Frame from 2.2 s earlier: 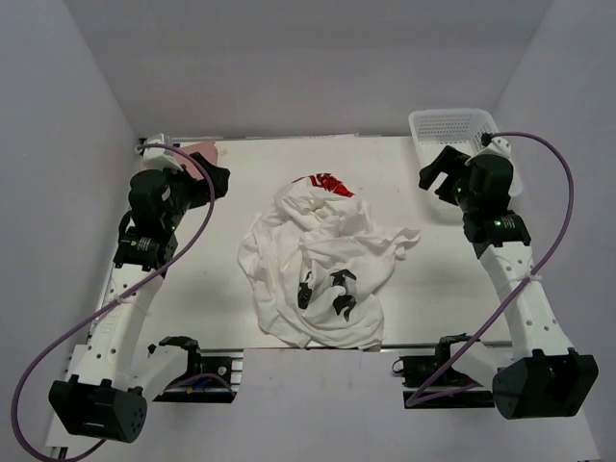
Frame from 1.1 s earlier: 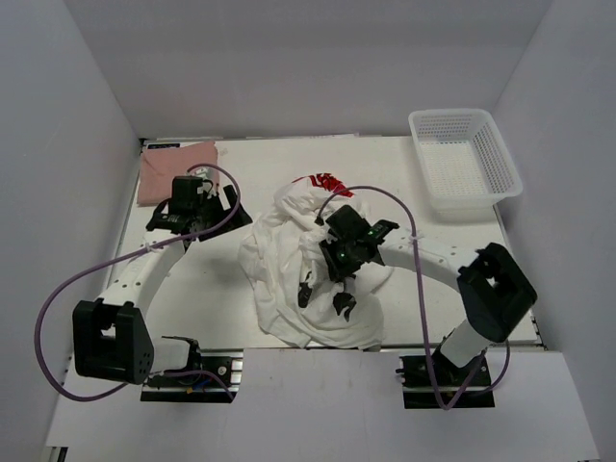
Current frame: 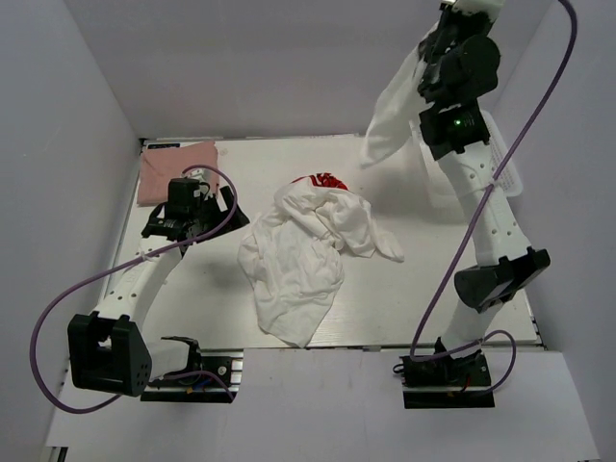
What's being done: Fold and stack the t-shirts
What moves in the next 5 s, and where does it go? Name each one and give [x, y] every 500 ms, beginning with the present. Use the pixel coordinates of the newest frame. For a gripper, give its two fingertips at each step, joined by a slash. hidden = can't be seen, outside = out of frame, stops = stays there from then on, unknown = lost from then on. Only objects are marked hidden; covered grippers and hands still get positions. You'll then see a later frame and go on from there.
white t-shirt with black print: [414, 87] [483, 89] [453, 123] [467, 119] [483, 119] [484, 143] [463, 164] stops
white t-shirt with red print: [337, 215] [337, 215] [337, 215] [337, 215] [337, 215] [337, 215] [337, 215] [337, 215] [335, 207] [355, 144] [441, 88]
robot's left gripper: [221, 230]/[248, 220] [221, 234]/[248, 223] [223, 236]/[249, 226] [228, 232]/[254, 222] [231, 231]/[257, 221] [236, 234]/[261, 223] [235, 234]/[259, 223] [232, 227]/[257, 216] [232, 252]/[257, 241] [234, 251]/[258, 241] [234, 246]/[259, 235]
robot's right gripper: outside outside [508, 35]/[508, 35] [544, 24]/[544, 24] [570, 3]/[570, 3] [506, 78]/[506, 78] [453, 129]/[479, 135] [389, 133]/[421, 128] [350, 221]/[352, 219] [380, 108]/[380, 108] [473, 13]/[474, 13]

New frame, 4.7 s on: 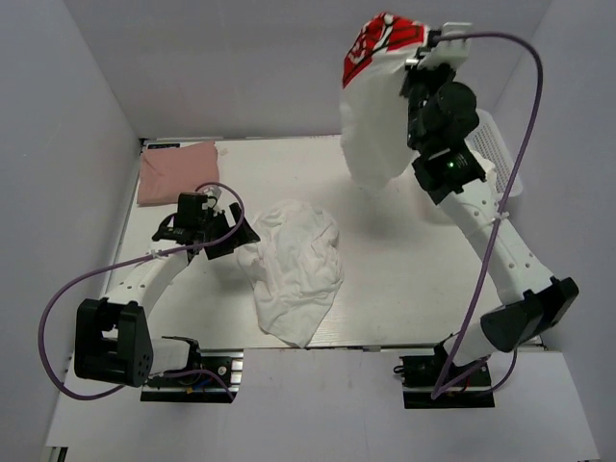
white t-shirt with red print: [385, 96] [465, 84] [490, 99] [461, 137] [453, 149] stops
white SpongeBob t-shirt: [292, 269] [292, 269] [292, 269] [292, 269] [292, 269] [292, 269] [292, 269] [292, 268] [312, 220] [327, 195] [324, 204]
robot's left gripper: [234, 249]/[259, 238] [235, 243]/[259, 231] [238, 245]/[261, 233] [238, 237]/[262, 224] [238, 239]/[262, 226] [231, 260]/[256, 245] [237, 257]/[254, 247] [250, 249]/[251, 249] [223, 195]/[223, 194] [212, 181]/[213, 180] [219, 218]/[244, 203]
robot's right gripper: [421, 50]/[422, 50] [497, 24]/[498, 24] [528, 46]/[529, 46] [462, 143]/[462, 143] [458, 152]/[481, 164] [462, 105]/[494, 118] [340, 248]/[367, 240] [325, 266]/[326, 265] [374, 196]/[374, 196] [403, 171]/[403, 171] [359, 178]/[387, 175]

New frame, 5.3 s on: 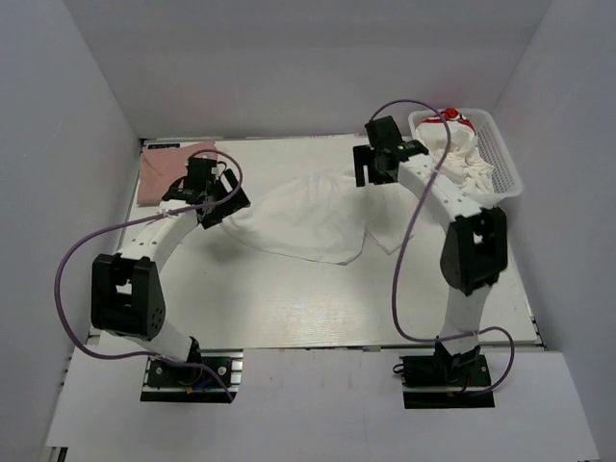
white SpongeBob t-shirt: [320, 214] [320, 214] [320, 214] [320, 213] [315, 205] [326, 194] [343, 181] [330, 183] [354, 220] [353, 240] [335, 241]
robot's left gripper: [224, 219]/[249, 204] [327, 229]/[353, 236] [345, 248]/[363, 257] [338, 254]/[338, 254] [331, 214]/[331, 214] [272, 167]/[272, 167] [143, 112]/[143, 112] [76, 110]/[76, 110] [95, 93]/[95, 93] [236, 147]/[236, 147] [237, 148]/[237, 148]
robot's right gripper: [364, 183]/[393, 179] [403, 219]/[432, 228] [407, 218]/[436, 229] [394, 235]/[420, 245] [389, 238]/[400, 242] [432, 162]/[432, 162] [541, 99]/[541, 99] outside outside [492, 77]/[492, 77] [428, 109]/[428, 109]

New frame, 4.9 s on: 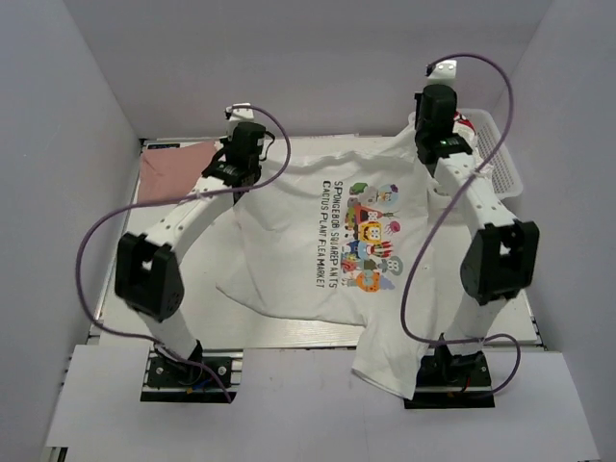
white SpongeBob t-shirt: [339, 245] [323, 224] [322, 225] [322, 225] [319, 229] [315, 234] [314, 236] [314, 236] [313, 235] stops
robot's left gripper: [238, 156]/[238, 156] [231, 134]/[251, 130] [229, 125]/[257, 122] [224, 211]/[251, 203] [219, 244]/[244, 230] [200, 280]/[226, 262] [208, 241]/[235, 224] [218, 241]/[245, 228] stops
robot's right gripper: [435, 109]/[435, 109] [412, 101]/[415, 101] [379, 99]/[410, 93] [374, 199]/[403, 202] [364, 233]/[391, 235] [339, 240]/[366, 238] [379, 207]/[406, 215] [383, 221]/[398, 225] [389, 200]/[389, 200] [297, 234]/[321, 227] [330, 211]/[357, 213]

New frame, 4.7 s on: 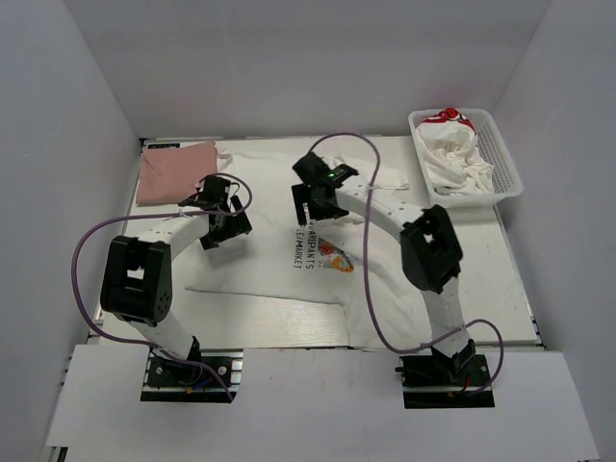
robot's left gripper: [218, 244]/[245, 232] [219, 246]/[246, 234] [216, 249]/[243, 238] [210, 249]/[237, 238] [211, 249]/[238, 238] [210, 253]/[238, 242] stops
robot's right gripper: [306, 222]/[334, 217] [325, 215]/[349, 219] [352, 207]/[352, 207] [408, 192]/[411, 192] [374, 200]/[400, 197] [390, 238]/[414, 240] [409, 246]/[409, 246] [386, 269]/[394, 268] [364, 234]/[393, 239] [390, 240]/[411, 246] [420, 229]/[426, 231]

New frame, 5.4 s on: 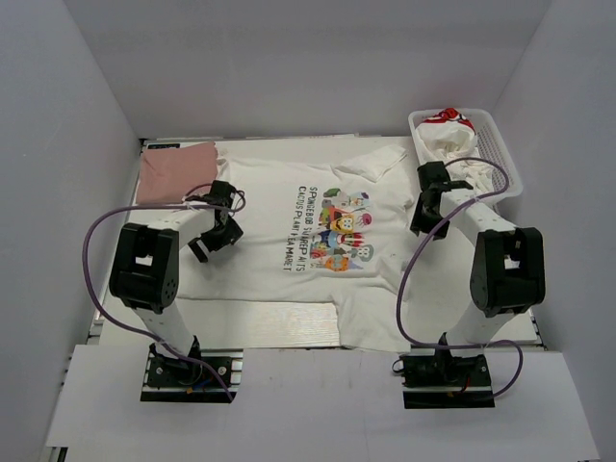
white SpongeBob t-shirt: [301, 240] [286, 246] stops
robot's left gripper: [204, 262]/[228, 246] [190, 249]/[216, 233] [293, 209]/[320, 206] [290, 221]/[317, 220] [284, 220]/[311, 220] [275, 219]/[303, 220] [274, 219]/[301, 220] [272, 219]/[300, 220] [272, 219]/[300, 219] [279, 220]/[307, 222] [273, 217]/[301, 220]
robot's right gripper: [420, 234]/[434, 238] [394, 223]/[412, 228] [390, 208]/[408, 211] [374, 199]/[389, 200] [385, 195]/[385, 195] [369, 167]/[369, 167] [354, 193]/[379, 187] [365, 226]/[390, 227] [379, 237]/[379, 237] [394, 249]/[395, 249] [389, 211]/[414, 217]

